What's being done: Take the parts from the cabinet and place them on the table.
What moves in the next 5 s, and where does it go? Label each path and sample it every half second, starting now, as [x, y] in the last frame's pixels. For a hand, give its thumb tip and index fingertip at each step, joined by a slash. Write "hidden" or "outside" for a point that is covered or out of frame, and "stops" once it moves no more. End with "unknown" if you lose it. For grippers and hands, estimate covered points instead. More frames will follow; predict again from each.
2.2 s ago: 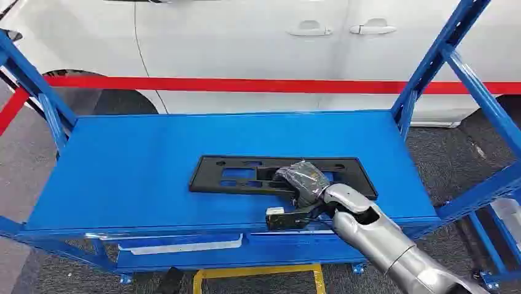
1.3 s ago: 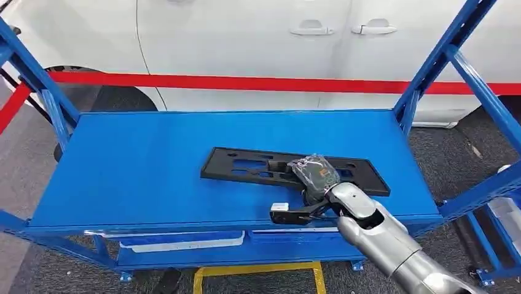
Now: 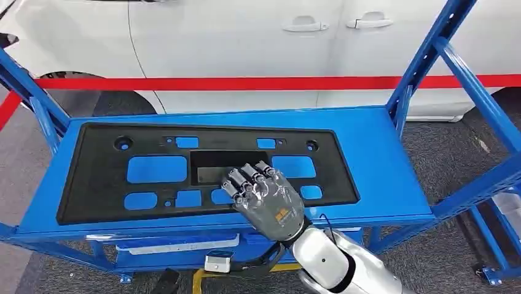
black license plate holder: [211, 171] [206, 170] [211, 170] [213, 170] [215, 170] [214, 169] [215, 167] [215, 164] [214, 162] [214, 160] [217, 158]
right robot hand: [242, 200]/[225, 184] [239, 198]/[221, 182] [241, 198]/[224, 182] [243, 197]/[226, 181] [244, 197]/[227, 181] [243, 196]/[226, 180] [245, 195]/[228, 179] [247, 193]/[230, 177] [247, 191]/[230, 175] [247, 189]/[231, 173] [252, 187]/[237, 171]

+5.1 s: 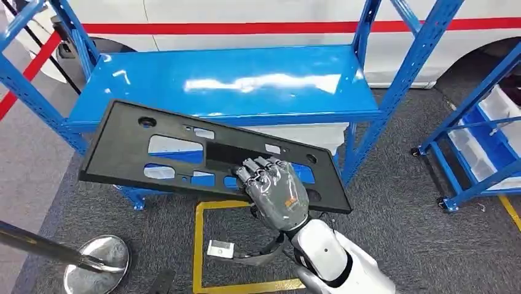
black license plate holder: [217, 158] [216, 158] [217, 158] [224, 157] [230, 155] [235, 153] [248, 153] [267, 158] [280, 165] [291, 167] [306, 169]
right robot hand: [252, 187]/[238, 171] [252, 187]/[236, 171] [253, 187]/[239, 171] [258, 188]/[246, 171] [262, 188]/[252, 171] [266, 188]/[256, 169] [276, 191]/[271, 172] [292, 199]/[292, 179] [304, 207]/[304, 187] [313, 213]/[314, 192] [326, 220]/[328, 198]

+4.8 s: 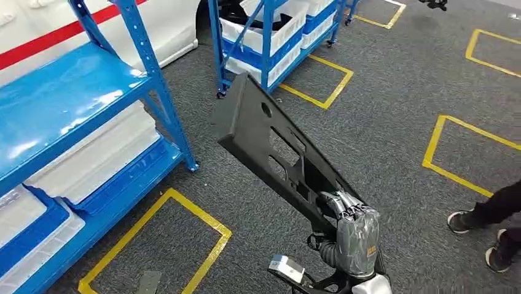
black license plate holder: [298, 168] [317, 171] [333, 172] [348, 172] [364, 174] [373, 176] [379, 177] [384, 179] stops
right robot hand: [319, 217]/[321, 195] [337, 225]/[339, 202] [352, 230]/[356, 207] [366, 233]/[372, 210] [381, 239]/[387, 216] [389, 242]/[396, 219] [393, 244]/[401, 221] [397, 245]/[405, 223] stops

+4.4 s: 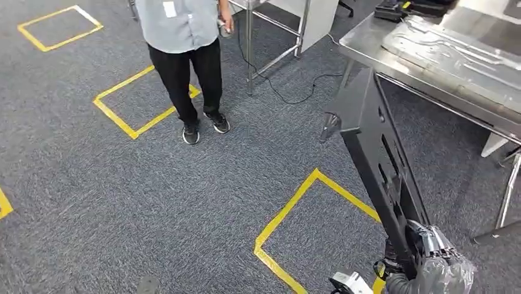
black license plate holder: [385, 179] [386, 178] [387, 178] [380, 179] [369, 180] [360, 179] [353, 178] [346, 177] [344, 172] [340, 167] [340, 162]
right robot hand: [398, 245]/[406, 223] [399, 245]/[408, 222] [400, 245]/[409, 222] [394, 245]/[402, 222] [383, 245]/[389, 222] [376, 244]/[381, 222] [371, 243]/[376, 220] [366, 241]/[371, 219] [365, 237]/[370, 214] [362, 232]/[366, 209] [364, 228]/[368, 206]

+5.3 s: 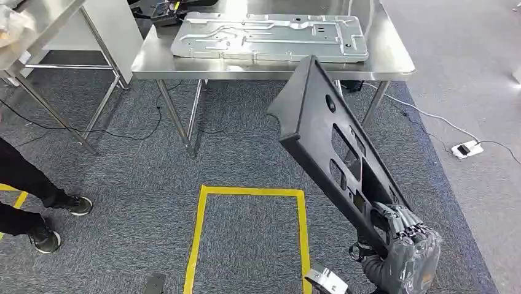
black license plate holder: [345, 160] [352, 158] [357, 156] [360, 155] [362, 153] [362, 152] [363, 152] [364, 147] [366, 143] [367, 140] [368, 136]
right robot hand: [370, 227]/[374, 205] [375, 227]/[379, 205] [379, 226]/[383, 203] [381, 225]/[386, 202] [383, 223]/[388, 200] [383, 222]/[388, 199] [384, 222]/[389, 199] [386, 218]/[391, 195] [388, 214]/[393, 191] [389, 210]/[394, 187] [389, 206]/[395, 183]

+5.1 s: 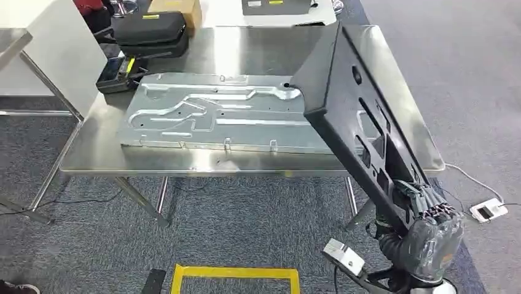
black license plate holder: [369, 135] [364, 127] [360, 122] [356, 122] [350, 118] [314, 106] [277, 98] [269, 112] [285, 134] [295, 145] [290, 149]
right robot hand: [389, 205]/[395, 182] [384, 197]/[388, 174] [380, 192]/[384, 170] [376, 192]/[380, 169] [371, 188]/[376, 166] [342, 159]/[338, 136] [305, 133]/[293, 112] [275, 127]/[265, 110] [275, 135]/[269, 122] [280, 145]/[276, 132] [274, 148]/[271, 122]

